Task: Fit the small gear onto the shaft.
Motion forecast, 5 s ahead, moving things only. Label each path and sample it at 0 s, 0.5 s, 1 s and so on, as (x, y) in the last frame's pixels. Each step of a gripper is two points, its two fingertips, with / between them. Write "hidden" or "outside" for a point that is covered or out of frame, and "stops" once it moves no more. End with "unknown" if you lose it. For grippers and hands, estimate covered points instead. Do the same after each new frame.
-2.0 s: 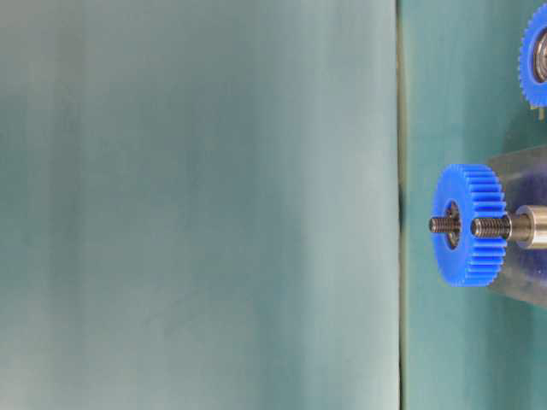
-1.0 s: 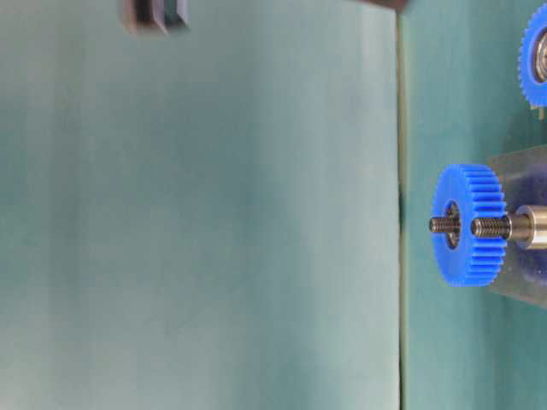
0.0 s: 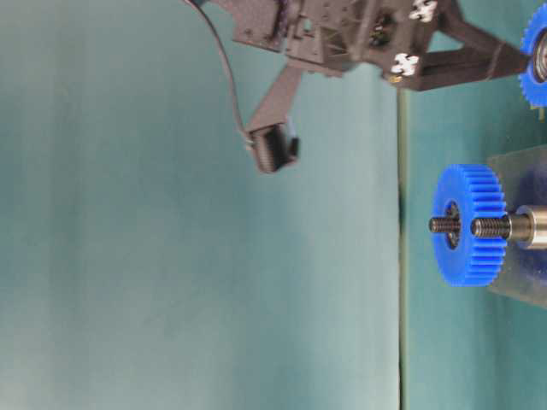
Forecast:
small blue gear: (544, 56) (544, 56) (544, 56) (503, 141) (461, 228) (471, 229) (474, 228) (478, 228) (496, 226) stops
robot's right gripper: (531, 60)/(497, 50) outside/(517, 41) outside/(532, 45) (445, 107)/(436, 102) (438, 222)/(429, 211) (450, 223)/(437, 212) (451, 217)/(438, 206) (456, 221)/(435, 201) (426, 219)/(417, 209) (436, 239)/(436, 239) (442, 198)/(442, 198)

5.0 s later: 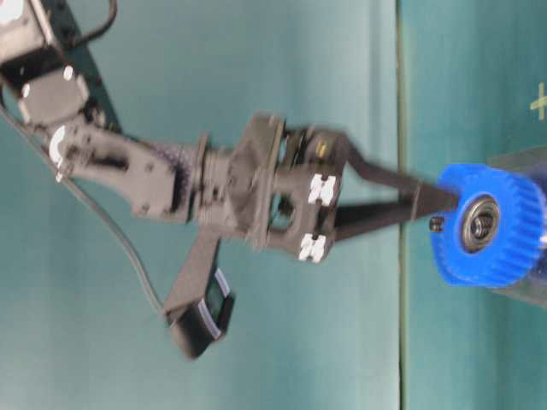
robot's right gripper: (444, 190)/(444, 190) (440, 184)/(440, 184) (452, 242)/(452, 242) (452, 235)/(452, 235) (449, 170)/(449, 170) (431, 193)/(431, 193) (450, 223)/(450, 223) (479, 152)/(479, 152) (418, 224)/(418, 224) (456, 195)/(456, 195) (450, 119)/(450, 119)

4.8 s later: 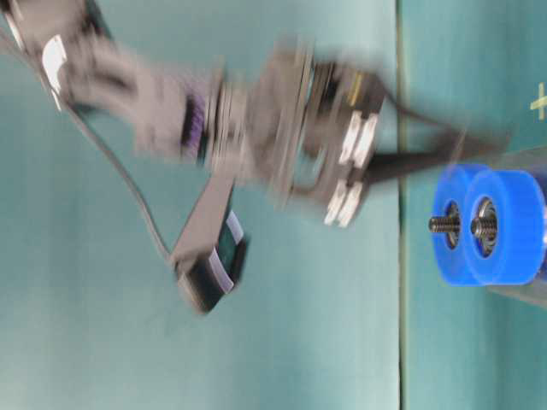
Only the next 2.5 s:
robot's right gripper: (490, 126)/(490, 126) (414, 128)/(414, 128) (412, 112)/(412, 112) (400, 129)/(400, 129) (401, 128)/(401, 128) (405, 124)/(405, 124)

